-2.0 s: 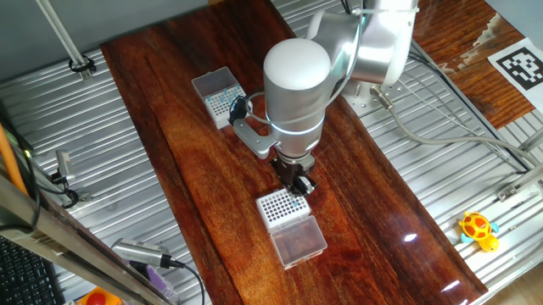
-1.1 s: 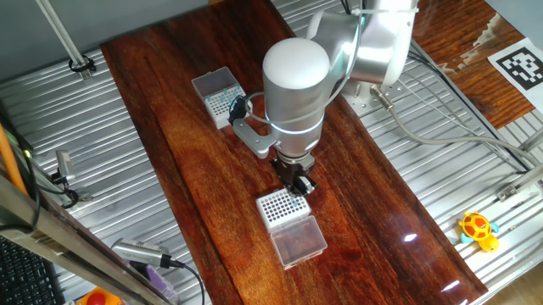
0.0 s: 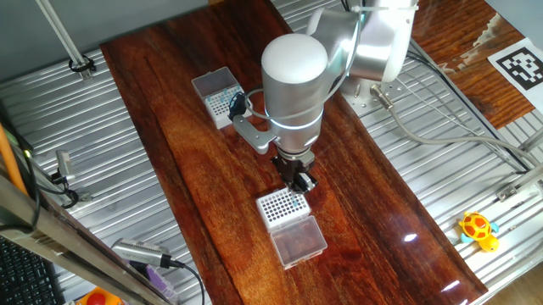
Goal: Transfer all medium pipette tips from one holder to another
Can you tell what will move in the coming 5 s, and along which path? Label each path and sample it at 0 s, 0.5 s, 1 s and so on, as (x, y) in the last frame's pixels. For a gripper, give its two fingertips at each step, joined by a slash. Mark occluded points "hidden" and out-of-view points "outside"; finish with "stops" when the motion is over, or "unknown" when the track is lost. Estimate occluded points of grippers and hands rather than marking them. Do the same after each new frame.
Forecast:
gripper: (294, 190)/(293, 189) (295, 190)/(294, 189) (295, 191)/(294, 189) (294, 192)/(292, 191) (292, 193)/(291, 192) (292, 194)/(290, 192) (291, 193)/(287, 190) (273, 167)/(273, 167) (261, 136)/(261, 136) (259, 125)/(259, 125) (262, 127)/(256, 123)

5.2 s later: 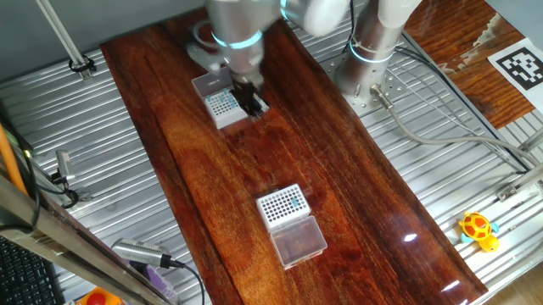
gripper: (253, 118)/(251, 117) (225, 100)/(225, 100) (217, 95)/(215, 95) (221, 100)/(215, 98) (215, 97)/(210, 95) (214, 98)/(208, 96) (212, 97)/(206, 95) (212, 97)/(206, 95) (210, 97)/(208, 96) (210, 93)/(208, 93) (210, 90)/(208, 90)

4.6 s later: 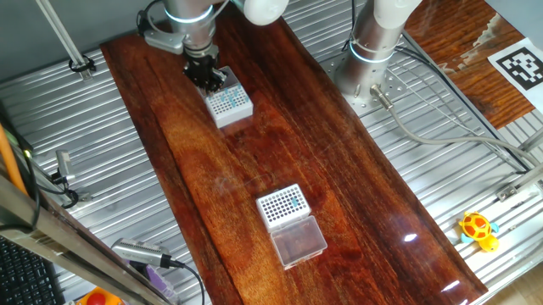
blue pipette tip: (210, 97) (210, 94) (211, 90) (211, 89) (217, 103) (233, 125) (244, 138) (247, 141) (263, 155) (278, 170) (291, 182)
gripper: (210, 93)/(208, 92) (210, 89)/(209, 89) (212, 85)/(210, 84) (211, 84)/(209, 84) (219, 102)/(217, 101) (235, 124)/(234, 123) (244, 132)/(243, 131) (244, 132)/(242, 131) (251, 138)/(250, 137) (278, 162)/(276, 161) (295, 180)/(293, 178)

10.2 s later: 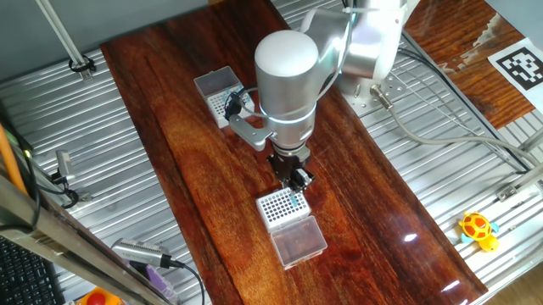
gripper: (293, 190)/(288, 186) (283, 179)/(278, 175) (267, 147)/(267, 147) (265, 132)/(265, 132) (266, 134)/(261, 131) (249, 111)/(244, 108) (236, 95)/(236, 95) (232, 100)/(227, 98) (233, 103)/(227, 101) (235, 103)/(229, 101) (238, 104)/(232, 102)

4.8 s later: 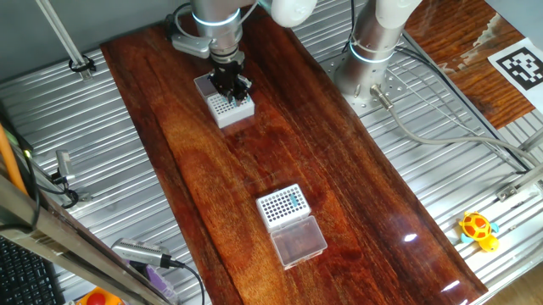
blue pipette tip: (235, 104) (235, 104) (235, 103) (234, 101) (232, 97) (240, 114) (258, 142) (259, 143) (259, 143) (281, 170) (291, 186)
gripper: (237, 103)/(231, 101) (238, 104)/(232, 102) (236, 103)/(234, 103) (235, 99)/(234, 98) (233, 93)/(232, 93) (239, 108)/(237, 107) (254, 134)/(253, 133) (259, 137)/(257, 136) (259, 138)/(257, 138) (278, 162)/(276, 161) (290, 177)/(288, 176)

